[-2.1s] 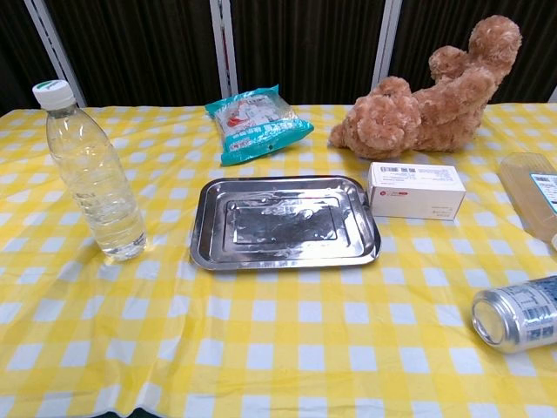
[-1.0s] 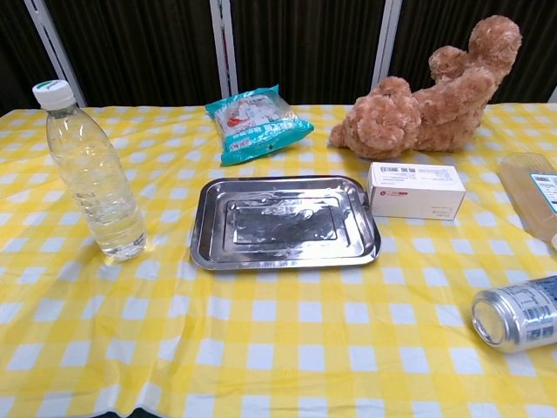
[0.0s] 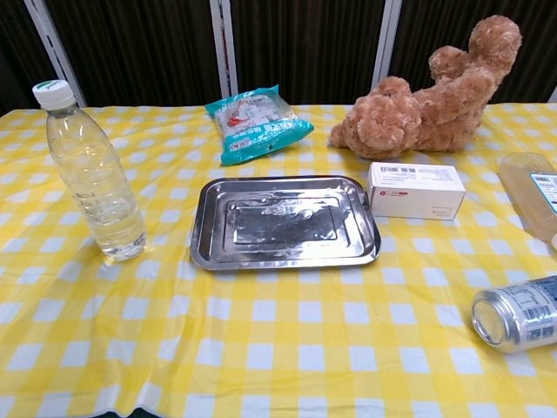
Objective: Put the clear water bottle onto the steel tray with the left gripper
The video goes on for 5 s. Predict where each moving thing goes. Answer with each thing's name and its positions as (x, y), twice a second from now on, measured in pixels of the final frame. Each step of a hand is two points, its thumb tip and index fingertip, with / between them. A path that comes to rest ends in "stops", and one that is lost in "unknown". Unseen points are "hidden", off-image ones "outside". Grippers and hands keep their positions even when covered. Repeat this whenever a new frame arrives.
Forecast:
clear water bottle: (92, 175) (92, 175) (93, 175) (96, 175) (96, 167) (84, 129) (100, 67) (129, 11) (118, 7) (124, 73) (131, 0)
left robot hand: outside (19, 195)/(14, 119) (75, 199)/(67, 133) (123, 199)/(119, 143) (126, 191)/(130, 159) (119, 154)/(124, 130) (136, 88)/(144, 70) (157, 15)/(165, 12) (151, 14)/(157, 0) (158, 96)/(164, 77) (160, 0)/(169, 0)

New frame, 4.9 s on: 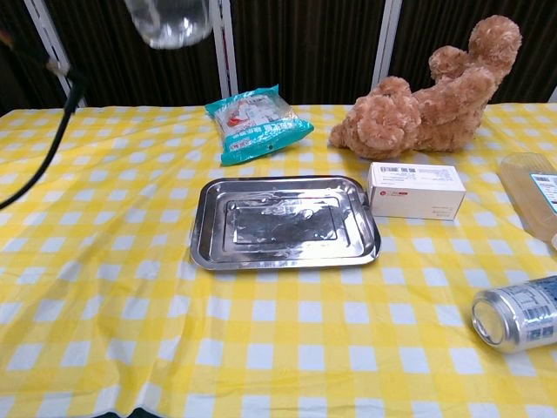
clear water bottle: (142, 0) (90, 0) (80, 37) (191, 58) (125, 40) (123, 58) (204, 74) (111, 70) (255, 94) (267, 107) (287, 138)
left robot hand: (170, 0)/(178, 0) (124, 0)/(132, 0) (115, 55)/(121, 36) (228, 72)/(230, 50) (161, 56)/(167, 34) (158, 77)/(164, 57) (240, 93)/(241, 72) (144, 93)/(149, 75) (285, 124)/(284, 98) (292, 136)/(288, 109) (311, 164)/(306, 139)

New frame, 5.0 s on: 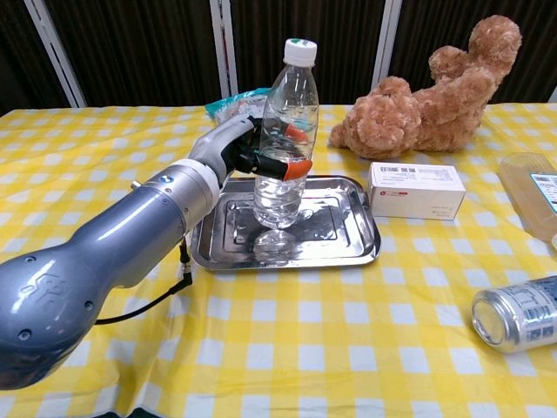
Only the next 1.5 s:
clear water bottle: (287, 138) (286, 155) (284, 162) (272, 163)
left robot hand: (311, 164)/(306, 139) (309, 178)/(305, 155) (310, 192)/(305, 151) (281, 193)/(274, 135)

